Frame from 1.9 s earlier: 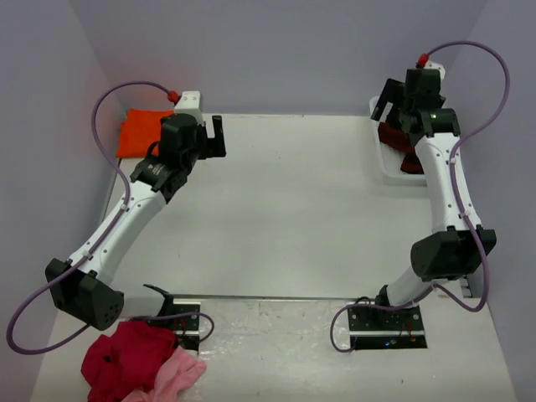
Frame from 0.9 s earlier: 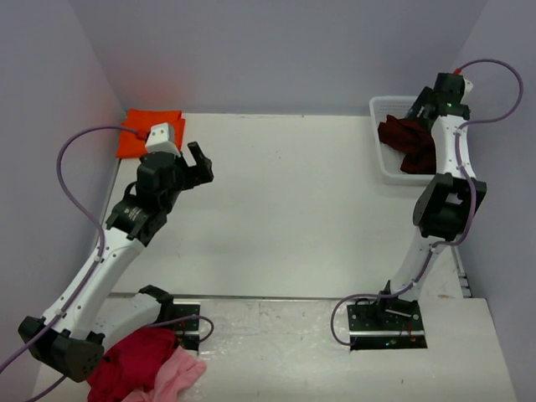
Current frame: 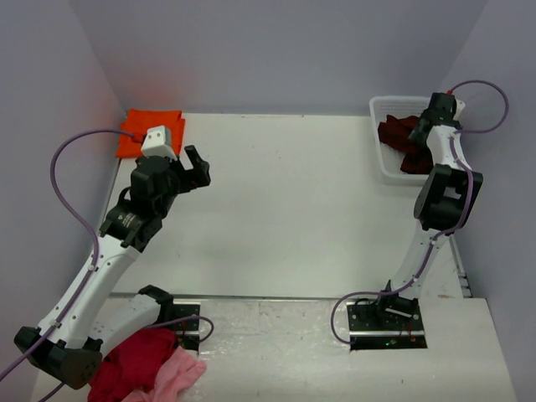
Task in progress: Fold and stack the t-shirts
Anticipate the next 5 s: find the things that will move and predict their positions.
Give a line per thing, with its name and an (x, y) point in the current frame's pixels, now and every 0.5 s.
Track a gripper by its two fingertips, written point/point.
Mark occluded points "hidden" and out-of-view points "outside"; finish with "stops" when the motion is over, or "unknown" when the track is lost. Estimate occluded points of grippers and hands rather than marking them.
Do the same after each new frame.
dark red t-shirt: (410, 144) (410, 143) (413, 128) (406, 92) (402, 116) (344, 208) (294, 198) (285, 191) stops
robot's left gripper: (178, 170)/(208, 163) (177, 170)/(207, 163) (180, 177)/(209, 171) (182, 191)/(211, 186) (183, 195)/(212, 189) (151, 173)/(182, 160) (149, 175)/(180, 162) (187, 180)/(217, 176) (200, 176)/(231, 174) stops
robot's right gripper: (421, 141)/(439, 150) (436, 130)/(436, 130) (430, 90)/(430, 90) (429, 4)/(429, 4) outside (331, 55)/(331, 55) (254, 134)/(277, 118) (313, 127)/(339, 123) (299, 207)/(313, 205) (283, 218)/(295, 217) (290, 221)/(301, 221)

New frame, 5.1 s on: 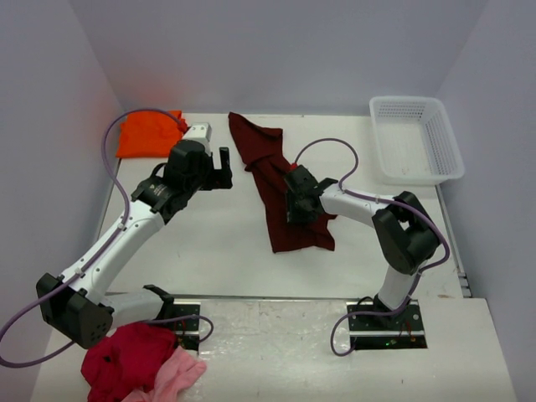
dark red t-shirt: (286, 191) (287, 191) (287, 191) (279, 192) (276, 202) (274, 219) (273, 229) stops
robot's left gripper: (201, 174)/(232, 173) (201, 176)/(231, 175) (201, 179)/(231, 178) (200, 181)/(230, 180) (190, 177)/(222, 176) (190, 178)/(222, 176) (210, 185)/(238, 186) (231, 199)/(252, 202) (241, 216)/(261, 222) (257, 225)/(275, 232) (260, 221)/(274, 226)
robot's right gripper: (291, 221)/(301, 220) (298, 219)/(303, 219) (300, 214)/(300, 214) (260, 206)/(260, 206) (257, 230)/(257, 230) (304, 223)/(304, 223) (299, 223)/(299, 223) (301, 213)/(305, 213) (298, 202)/(319, 203) (336, 171)/(353, 176) (341, 188)/(358, 192)

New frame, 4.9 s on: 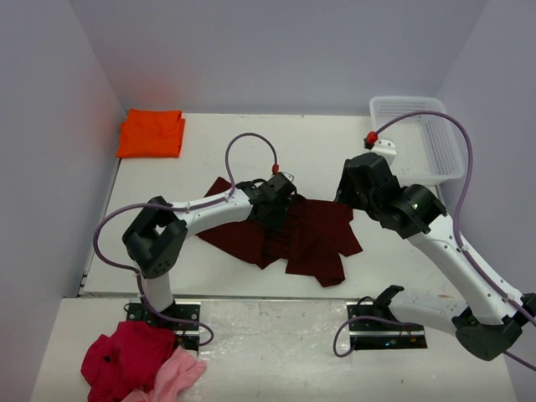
dark red t-shirt: (274, 229) (274, 229) (274, 229) (274, 229) (276, 229) (276, 229) (276, 229) (276, 229) (276, 229) (273, 225) (291, 185)
robot's left gripper: (262, 220)/(276, 225) (258, 222)/(269, 226) (262, 226)/(263, 227) (250, 218)/(250, 218) (220, 212)/(220, 212) (224, 212)/(224, 212) (226, 212)/(226, 212) (226, 210)/(226, 210) (225, 211)/(225, 211) (219, 198)/(219, 198) (185, 134)/(185, 134)
robot's right gripper: (339, 189)/(356, 192) (341, 189)/(358, 193) (341, 189)/(359, 193) (321, 220)/(340, 222) (298, 258)/(309, 257) (282, 273)/(298, 270) (278, 269)/(290, 267) (283, 268)/(291, 268) (287, 267)/(287, 267) (303, 234)/(303, 234) (372, 137)/(372, 137)

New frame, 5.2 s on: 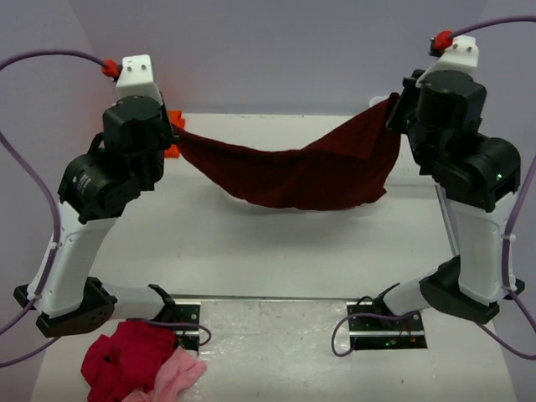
dark red t-shirt: (300, 168) (273, 167) (276, 202) (280, 208) (289, 161) (292, 129) (280, 176) (273, 195) (277, 168) (278, 158) (291, 171)
robot's left gripper: (159, 113)/(159, 113) (103, 103)/(103, 103) (68, 98)/(68, 98) (89, 75)/(89, 75) (196, 62)/(196, 62) (176, 60)/(176, 60) (90, 61)/(90, 61) (221, 102)/(221, 102) (187, 92)/(187, 92) (143, 84)/(143, 84) (198, 76)/(198, 76)
robot's right gripper: (400, 99)/(400, 99) (473, 112)/(473, 112) outside (524, 103)/(524, 103) (381, 22)/(381, 22) (429, 34)/(429, 34) (481, 28)/(481, 28) (373, 40)/(373, 40) (372, 47)/(372, 47) (422, 38)/(422, 38) (350, 33)/(350, 33)

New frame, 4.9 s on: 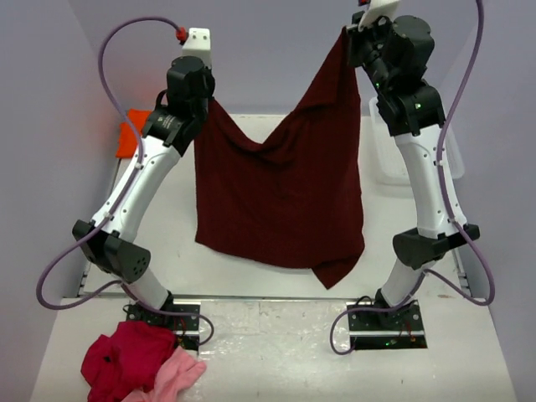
dark red t-shirt: (288, 184) (308, 98) (312, 164) (271, 189) (278, 182) (286, 175) (284, 138) (286, 122) (266, 194) (276, 231) (273, 224)
robot's left gripper: (197, 75)/(197, 75) (166, 57)/(166, 57) (137, 67)/(137, 67) (131, 64)/(131, 64) (109, 66)/(109, 66) (142, 56)/(142, 56) (191, 49)/(191, 49) (118, 41)/(118, 41) (155, 43)/(155, 43) (193, 164)/(193, 164) (188, 146)/(188, 146)
robot's right gripper: (352, 26)/(352, 26) (423, 35)/(423, 35) (435, 50)/(435, 50) (402, 45)/(402, 45) (449, 36)/(449, 36) (417, 7)/(417, 7) outside (410, 26)/(410, 26) (414, 1)/(414, 1) (318, 111)/(318, 111) (328, 118)/(328, 118)

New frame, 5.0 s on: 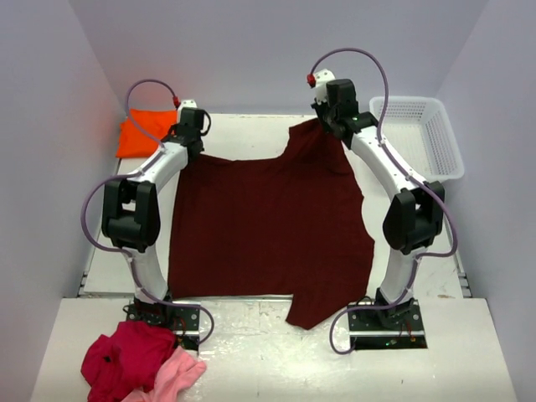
dark red t-shirt: (273, 224) (270, 219) (269, 224) (268, 231) (268, 237) stops
robot's left gripper: (188, 147)/(188, 147) (175, 145)/(175, 145) (176, 154)/(176, 154) (173, 170)/(173, 170) (171, 181)/(171, 181) (175, 198)/(176, 197) (173, 195)/(176, 194) (190, 192)/(192, 191) (194, 193)/(195, 193) stops
robot's right gripper: (328, 118)/(328, 118) (337, 112)/(337, 112) (337, 142)/(337, 142) (334, 160)/(334, 160) (346, 179)/(346, 179) (342, 197)/(342, 197) (341, 200)/(341, 200) (336, 218)/(352, 217) (324, 184)/(324, 184) (298, 185)/(309, 184) (309, 186)/(318, 185)

